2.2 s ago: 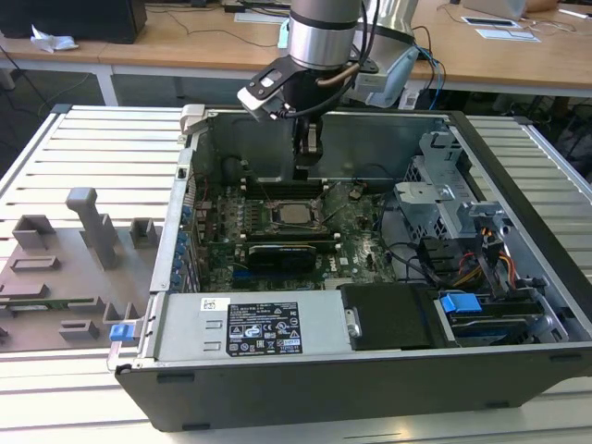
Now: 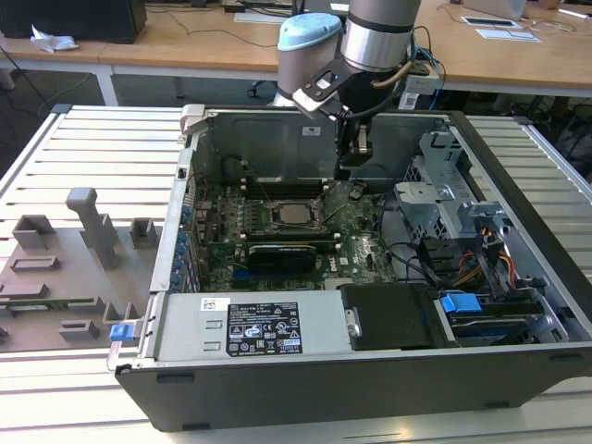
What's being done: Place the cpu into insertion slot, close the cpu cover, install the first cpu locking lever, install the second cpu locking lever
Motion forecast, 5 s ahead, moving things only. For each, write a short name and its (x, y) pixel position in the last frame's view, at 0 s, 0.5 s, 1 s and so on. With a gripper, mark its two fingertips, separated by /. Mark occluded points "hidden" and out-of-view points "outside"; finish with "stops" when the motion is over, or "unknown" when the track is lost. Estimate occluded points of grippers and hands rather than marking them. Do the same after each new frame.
gripper: (340, 179)/(340, 179) (351, 179)/(350, 179) (358, 179)/(358, 179) (361, 179)/(361, 179) (363, 179)/(363, 179) (366, 179)/(366, 179) (372, 179)/(372, 179) (380, 179)/(380, 179) stops

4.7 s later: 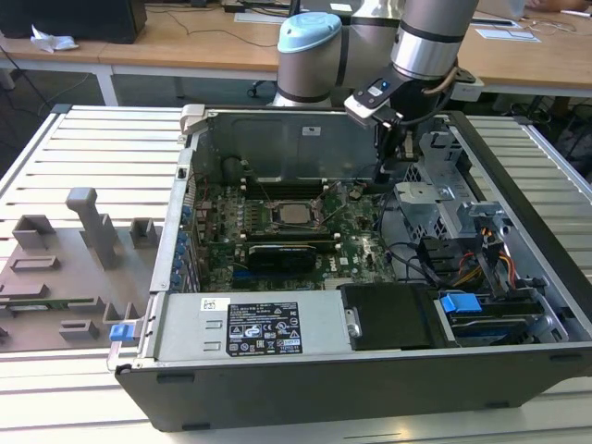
gripper: (379, 182)/(379, 182) (378, 184)/(378, 184) (378, 186)/(377, 186) (377, 190)/(376, 190) (376, 191)/(375, 191) (375, 193)/(375, 193) (374, 196)/(374, 196) (369, 198)/(369, 198) (358, 198)/(358, 198) (353, 198)/(353, 198) (348, 198)/(348, 198)

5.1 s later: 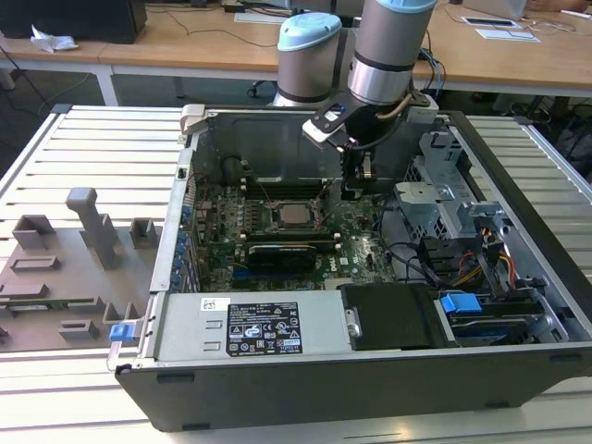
metal CPU socket cover: (321, 203) (319, 202) (317, 202) (316, 202) (309, 206) (302, 211) (296, 215) stops
gripper: (347, 198)/(347, 198) (341, 198)/(341, 198) (337, 198)/(337, 198) (333, 198)/(333, 198) (328, 198)/(328, 198) (325, 198)/(325, 198) (321, 199)/(321, 199) (314, 201)/(314, 201) (307, 201)/(307, 201) (299, 201)/(299, 201) (297, 201)/(297, 201)

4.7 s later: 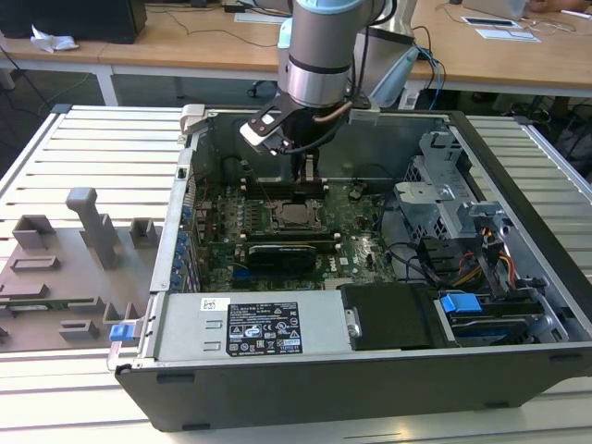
gripper: (298, 201)/(298, 201) (297, 201)/(297, 201) (298, 192)/(298, 191) (299, 182)/(299, 182) stops

